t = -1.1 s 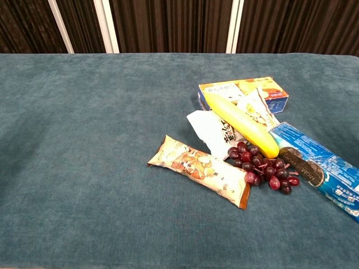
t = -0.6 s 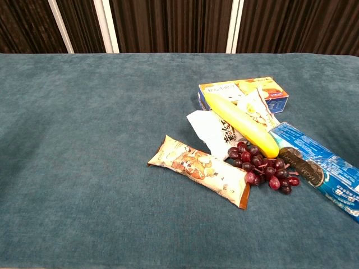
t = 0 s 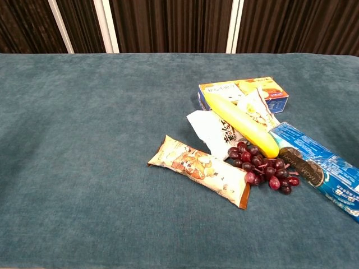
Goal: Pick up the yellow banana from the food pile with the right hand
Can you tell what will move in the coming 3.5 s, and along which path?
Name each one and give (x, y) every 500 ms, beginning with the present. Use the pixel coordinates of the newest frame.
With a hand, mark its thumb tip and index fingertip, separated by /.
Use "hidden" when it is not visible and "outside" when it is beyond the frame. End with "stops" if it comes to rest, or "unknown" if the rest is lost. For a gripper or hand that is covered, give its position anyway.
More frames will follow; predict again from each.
yellow banana: (243, 123) (243, 123) (243, 123) (243, 123) (243, 123) (243, 120) (241, 103) (270, 37)
right black robot hand: outside outside (344, 88)/(315, 39) (277, 118)/(256, 74) (250, 131)/(238, 97) (240, 132)/(234, 103) (236, 109)/(236, 86) (263, 36)/(266, 14)

